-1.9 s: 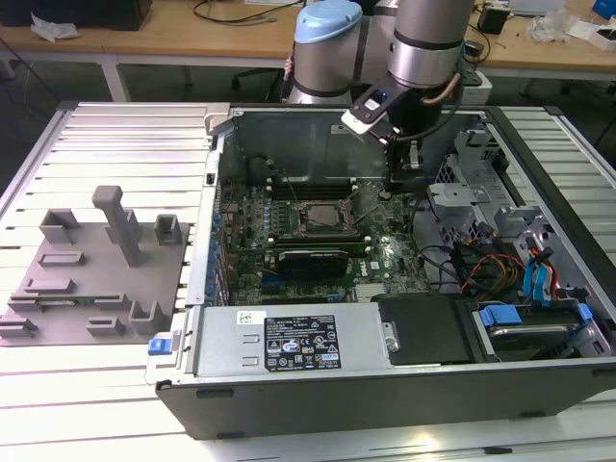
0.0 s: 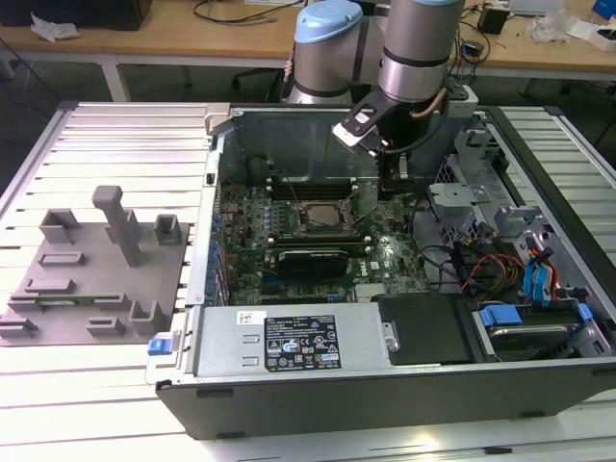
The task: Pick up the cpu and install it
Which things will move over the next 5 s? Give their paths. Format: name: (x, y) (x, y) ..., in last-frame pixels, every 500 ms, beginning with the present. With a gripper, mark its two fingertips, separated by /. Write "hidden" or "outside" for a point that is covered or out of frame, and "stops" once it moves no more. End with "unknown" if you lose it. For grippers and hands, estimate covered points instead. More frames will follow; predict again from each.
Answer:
metal CPU socket load plate: (363, 204) (359, 203) (355, 202) (351, 201) (344, 203) (336, 208) (328, 213) stops
gripper: (383, 198)/(383, 198) (382, 198)/(382, 198) (376, 197)/(376, 197) (368, 196)/(368, 195) (359, 195)/(359, 195) (352, 195)/(352, 194) (352, 195)/(352, 194) (349, 195)/(349, 195) (346, 196)/(346, 196) (339, 199)/(339, 199) (333, 204)/(333, 204)

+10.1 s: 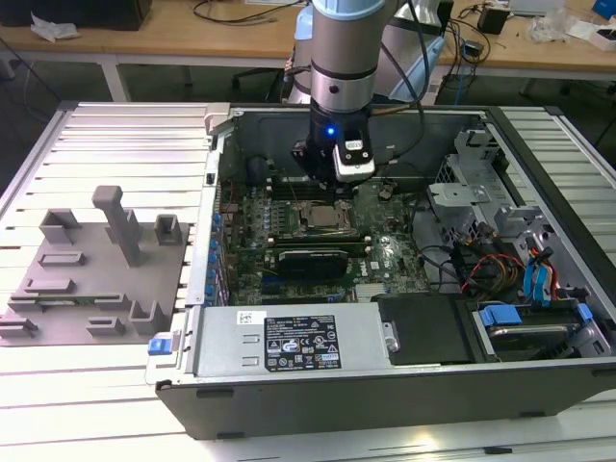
gripper: (332, 201)/(331, 201) (331, 201)/(331, 201) (331, 201)/(330, 201) (329, 203)/(329, 203) (328, 206)/(328, 206) (325, 211)/(324, 211) (319, 213)/(318, 213) (316, 213)/(315, 213) (310, 216)/(310, 216) (305, 219)/(305, 219) (305, 220)/(305, 220)

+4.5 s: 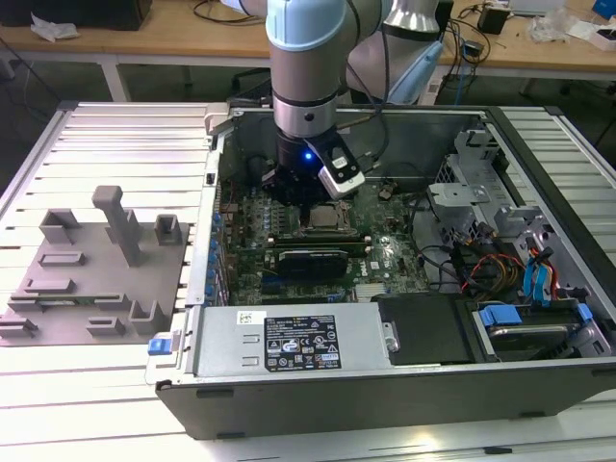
gripper: (305, 219)/(305, 219) (305, 220)/(305, 220) (305, 221)/(305, 221) (305, 222)/(305, 222) (305, 222)/(305, 222) (305, 221)/(305, 221) (305, 220)/(305, 220) (305, 215)/(305, 215) (307, 213)/(306, 213) (317, 213)/(316, 213) (327, 212)/(327, 212)

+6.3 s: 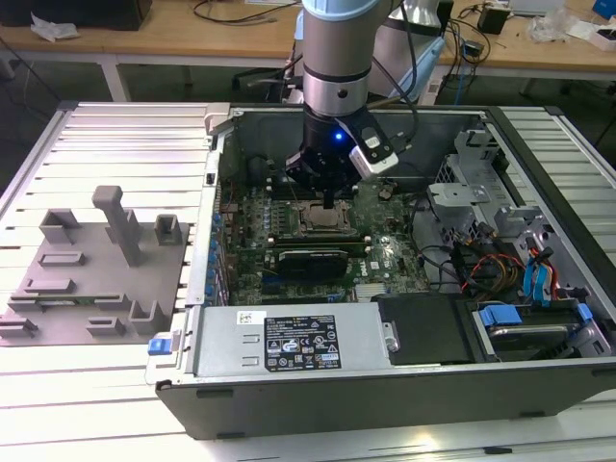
gripper: (328, 206)/(328, 206) (328, 206)/(328, 206) (328, 205)/(328, 205) (330, 192)/(329, 192) (327, 192)/(327, 192) (313, 192)/(313, 192) (304, 192)/(304, 192) (301, 192)/(300, 192) (294, 187)/(294, 187) (278, 181)/(278, 181) (277, 177)/(276, 177)

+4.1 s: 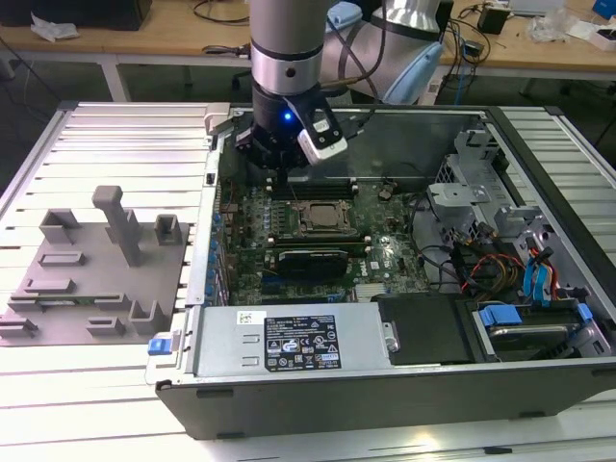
thin metal socket lever: (291, 187) (291, 187) (291, 187) (291, 186) (291, 186) (293, 186) (296, 185) (301, 186) (307, 188) (314, 191) (319, 193)
gripper: (287, 186)/(287, 186) (278, 180)/(277, 180) (277, 177)/(276, 177) (277, 175)/(276, 175) (278, 175)/(278, 175) (284, 175)/(283, 175) (290, 175)/(290, 175) (297, 175)/(297, 175) (305, 176)/(304, 176) (305, 177)/(304, 177) (307, 181)/(306, 181)

